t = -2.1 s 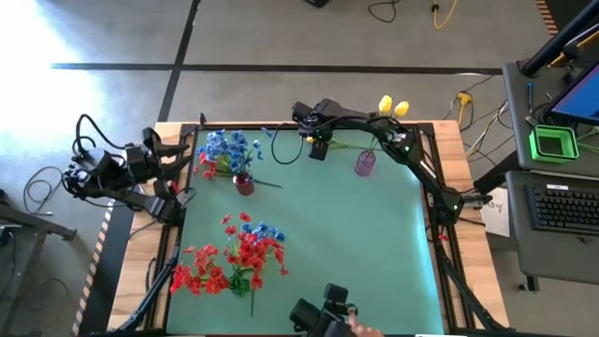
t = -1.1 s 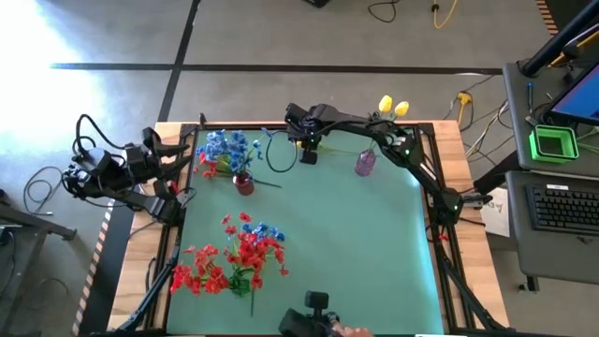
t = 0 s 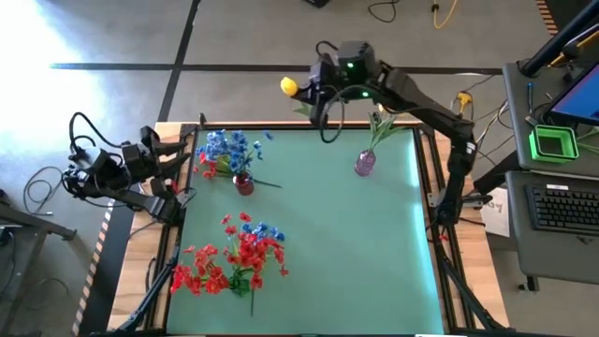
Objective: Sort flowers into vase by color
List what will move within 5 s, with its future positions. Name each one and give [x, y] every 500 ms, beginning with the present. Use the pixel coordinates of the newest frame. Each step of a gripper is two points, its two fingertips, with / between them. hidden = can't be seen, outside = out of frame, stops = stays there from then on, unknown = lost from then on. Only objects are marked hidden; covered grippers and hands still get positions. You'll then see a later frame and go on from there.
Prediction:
yellow tulip: [299, 101] [304, 116] [343, 110] [385, 108] [391, 109] [387, 110] [383, 115] [384, 119] [385, 122] stops
robot's left gripper: [188, 145]/[190, 154] [188, 145]/[190, 154] [188, 146]/[191, 154] [189, 146]/[191, 155] [189, 146]/[191, 155] [189, 146]/[191, 155] [189, 146]/[191, 155] [189, 146]/[191, 155] [190, 144]/[191, 152] [199, 135]/[201, 142] [207, 136]/[209, 144]
robot's right gripper: [291, 97]/[291, 97] [299, 111]/[299, 111] [341, 101]/[341, 101] [387, 95]/[387, 95] [393, 95]/[393, 95] [390, 97]/[390, 96] [382, 101]/[383, 101] [381, 109]/[389, 106] [375, 123]/[390, 115] [374, 132]/[392, 120] [376, 146]/[392, 134]

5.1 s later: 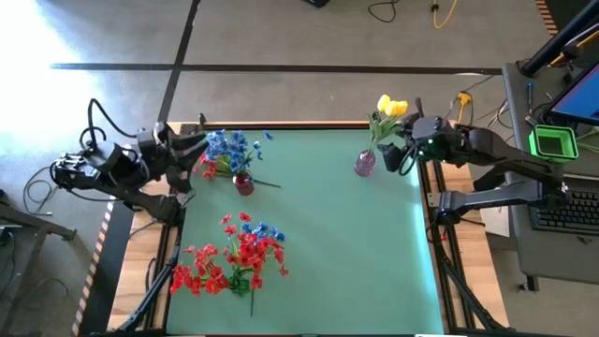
robot's left gripper: [207, 136]/[209, 144] [219, 149]/[220, 157] [224, 164]/[226, 170] [238, 182]/[242, 186] [248, 183]/[254, 188] [246, 186]/[251, 194] [236, 204]/[239, 214] [237, 204]/[242, 211] stops
robot's right gripper: [377, 146]/[394, 134] [374, 155]/[388, 143] [372, 169]/[382, 154] [372, 172]/[381, 155] [372, 176]/[381, 158] [362, 197]/[371, 180] [363, 212]/[376, 200] [367, 224]/[375, 205] [338, 232]/[341, 209] [306, 254]/[300, 230] [282, 263]/[275, 241]

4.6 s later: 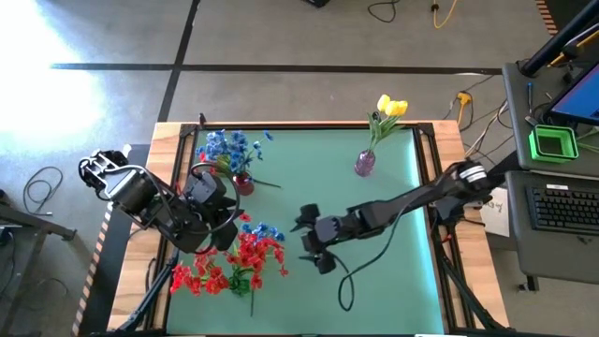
blue flower sprig: [258, 255] [258, 255] [258, 255] [259, 254] [267, 250] [298, 241] [310, 237] [310, 237] [312, 236] [315, 236] [313, 231]
robot's right gripper: [299, 256]/[292, 233] [279, 265]/[272, 242] [264, 271]/[256, 250] [263, 275]/[254, 256] [272, 273]/[263, 254] [314, 258]/[303, 242] [326, 243]/[324, 223] [329, 249]/[343, 237] [304, 250]/[320, 243] [314, 247]/[326, 241] [321, 240]/[323, 239]

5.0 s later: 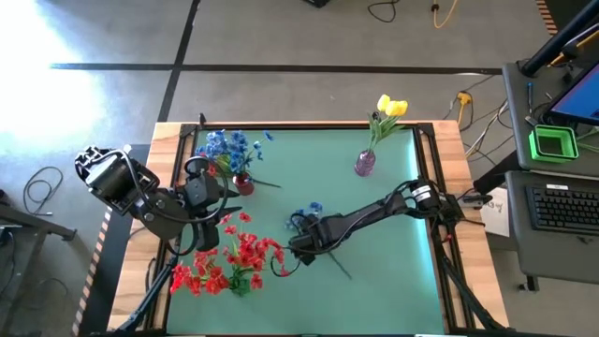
blue flower sprig: [313, 231] [313, 227] [303, 213] [295, 179] [290, 155] [281, 147] [270, 150] [266, 151] [261, 152] [259, 150] [258, 147]
robot's left gripper: [239, 196]/[241, 206] [239, 195]/[241, 205] [235, 172]/[237, 184] [238, 161]/[241, 173] [232, 136]/[235, 147] [223, 139]/[227, 150] [197, 127]/[200, 137] [189, 123]/[192, 133] [193, 126]/[197, 136] stops
robot's right gripper: [321, 240]/[323, 239] [335, 239]/[336, 238] [303, 221]/[303, 221] [291, 188]/[291, 187] [284, 161]/[284, 161] [269, 158]/[269, 158] [258, 160]/[258, 159] [251, 159]/[251, 159] [250, 162]/[250, 161] [250, 161]/[250, 161] [249, 154]/[250, 153]

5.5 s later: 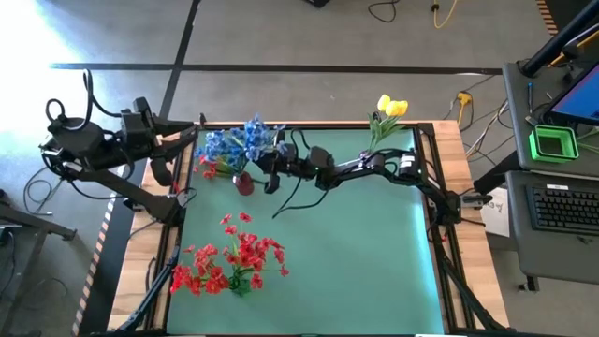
blue flower sprig: [257, 143] [253, 148] [250, 153] [246, 157] [243, 159] stops
robot's right gripper: [247, 154]/[247, 153] [246, 157]/[246, 156] [245, 159]/[245, 159] [242, 165]/[242, 165] [241, 168]/[241, 168] [242, 169]/[242, 169] [242, 172]/[243, 168] [243, 179]/[245, 167] [246, 182]/[248, 168] [251, 180]/[253, 165] [268, 186]/[269, 172]

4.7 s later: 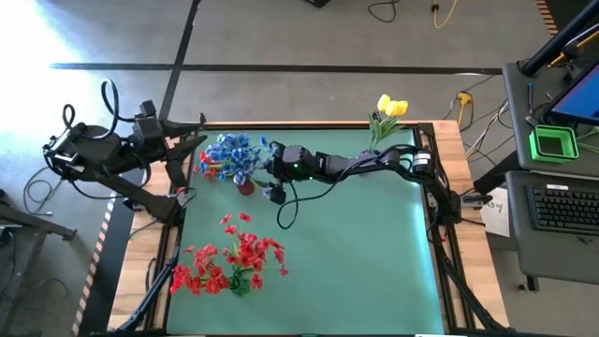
red flower sprig: [226, 168] [228, 170] [229, 170] [229, 170] [229, 170] [233, 169] [250, 169] [278, 176] [298, 186] [303, 194] [303, 195]
robot's right gripper: [256, 183]/[258, 168] [274, 188]/[276, 174] [275, 184]/[278, 172] [268, 186]/[271, 175] [267, 187]/[269, 179] [270, 182]/[270, 182] [287, 181]/[287, 181] [318, 187]/[318, 187] [344, 205]/[344, 204] [329, 216]/[331, 207] [312, 207]/[317, 196]

